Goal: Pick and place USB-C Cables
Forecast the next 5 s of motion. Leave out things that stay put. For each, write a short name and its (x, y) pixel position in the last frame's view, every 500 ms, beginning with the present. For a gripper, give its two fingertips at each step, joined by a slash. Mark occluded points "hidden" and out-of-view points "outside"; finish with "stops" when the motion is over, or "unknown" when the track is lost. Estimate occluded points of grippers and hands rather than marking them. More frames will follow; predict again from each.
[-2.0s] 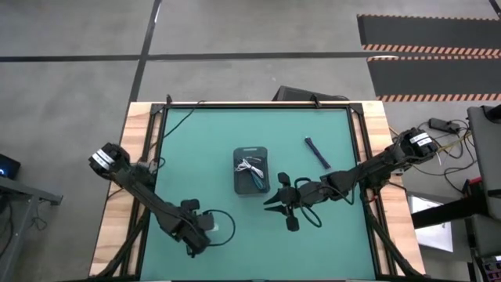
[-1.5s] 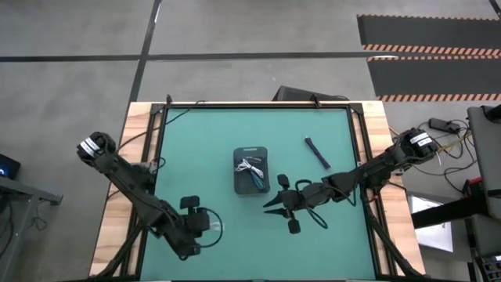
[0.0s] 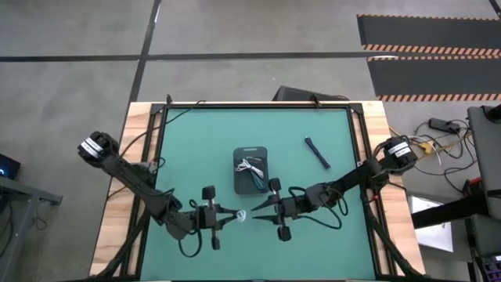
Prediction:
white bundled USB-C cable: (241, 215) (243, 213) (245, 209) (248, 204) (248, 204) (248, 204) (247, 198) (243, 183) (239, 167) hidden hidden
robot's left gripper: (240, 214)/(240, 214) (242, 211)/(242, 212) (246, 204)/(246, 204) (248, 203)/(248, 204) (248, 202)/(249, 205) (246, 198)/(249, 208) (232, 188)/(234, 199) (219, 173)/(221, 185) (212, 169)/(214, 180) stops
robot's right gripper: (252, 217)/(251, 212) (245, 216)/(244, 204) (244, 213)/(243, 200) (243, 207)/(243, 201) (243, 205)/(243, 204) (243, 205)/(243, 205) (243, 196)/(243, 196) (242, 181)/(242, 181) (239, 165)/(239, 165) (239, 164)/(239, 164) (238, 172)/(238, 172)

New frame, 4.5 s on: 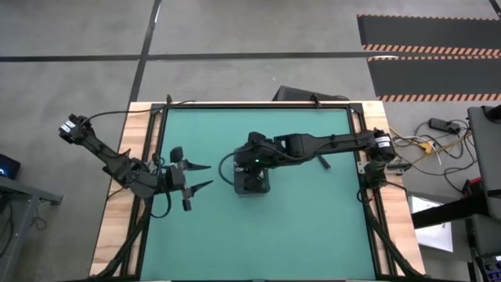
robot's right gripper: (239, 164)/(239, 164) (238, 172)/(238, 172) (239, 176)/(239, 176) (241, 176)/(241, 176) (241, 179)/(241, 178) (239, 180)/(239, 177) (240, 180)/(239, 175) (240, 178)/(239, 173) (248, 176)/(248, 170) (270, 157)/(272, 152) (297, 142)/(300, 139)

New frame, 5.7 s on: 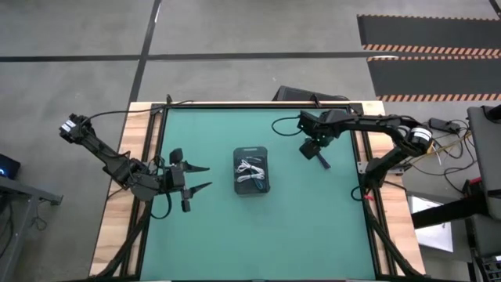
dark purple bundled USB-C cable: (317, 153) (317, 153) (317, 153) (318, 152) (315, 151) (298, 149) (285, 155) (272, 162) (273, 170) stops
robot's left gripper: (209, 169)/(212, 181) (209, 169)/(212, 181) (209, 169)/(212, 181) (209, 169)/(212, 181) (210, 170)/(212, 182) (215, 173)/(217, 185) (221, 178)/(224, 190) (231, 181)/(234, 193) (250, 174)/(253, 186) (264, 166)/(267, 177) (274, 164)/(277, 175)
robot's right gripper: (309, 145)/(314, 142) (308, 148)/(313, 144) (309, 150)/(313, 146) (310, 148)/(311, 148) (309, 147)/(309, 147) (288, 145)/(288, 145) (270, 154)/(270, 154) (269, 160)/(269, 160) (271, 169)/(271, 168) stops

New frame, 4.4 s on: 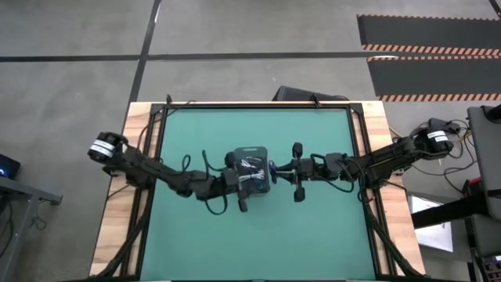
dark purple bundled USB-C cable: (272, 172) (273, 173) (273, 174) (274, 175) (272, 174) (264, 172) hidden hidden (255, 174) stops
robot's left gripper: (262, 169)/(265, 180) (273, 165)/(275, 176) (277, 167)/(279, 173) (278, 171)/(278, 172) (278, 173)/(278, 174) (269, 175)/(269, 176) (263, 177)/(262, 178) (260, 177)/(259, 177) stops
robot's right gripper: (271, 171)/(271, 171) (271, 172)/(271, 172) (271, 172)/(271, 172) (271, 174)/(271, 170) (277, 174)/(277, 167) (287, 173)/(286, 166) stops

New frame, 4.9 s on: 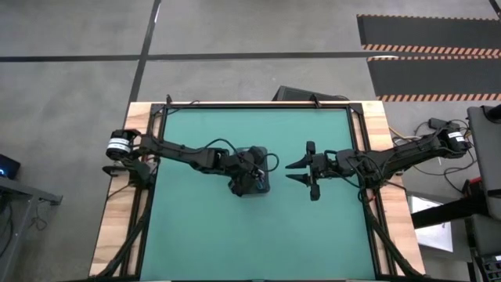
robot's left gripper: (261, 173)/(261, 174) (259, 174)/(259, 175) (259, 174)/(258, 175) (259, 174)/(258, 175) (259, 174)/(258, 175) (259, 174)/(258, 175) (260, 172)/(257, 176) (261, 176)/(258, 179) (263, 184)/(261, 188) (259, 194)/(257, 199) (251, 196)/(250, 198)

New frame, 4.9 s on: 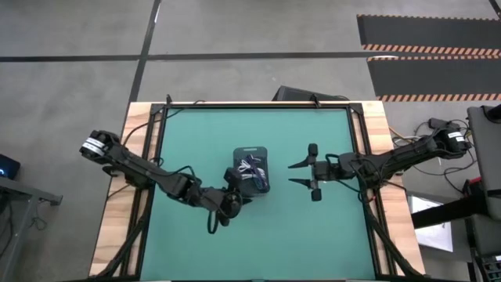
robot's left gripper: (254, 196)/(253, 199) (239, 191)/(239, 191) (223, 183)/(223, 183) (213, 179)/(213, 179) (209, 177)/(209, 177) (206, 176)/(206, 177) (204, 176)/(204, 176) (202, 174)/(202, 174) (195, 167)/(195, 167) stops
robot's right gripper: (288, 178)/(288, 168) (290, 177)/(289, 168) (291, 177)/(291, 168) (297, 175)/(297, 166) (305, 172)/(305, 164) (307, 167)/(307, 160) (313, 157)/(314, 152) (317, 154)/(318, 150) (322, 157)/(323, 154) (324, 164)/(324, 161) (320, 168)/(320, 165)

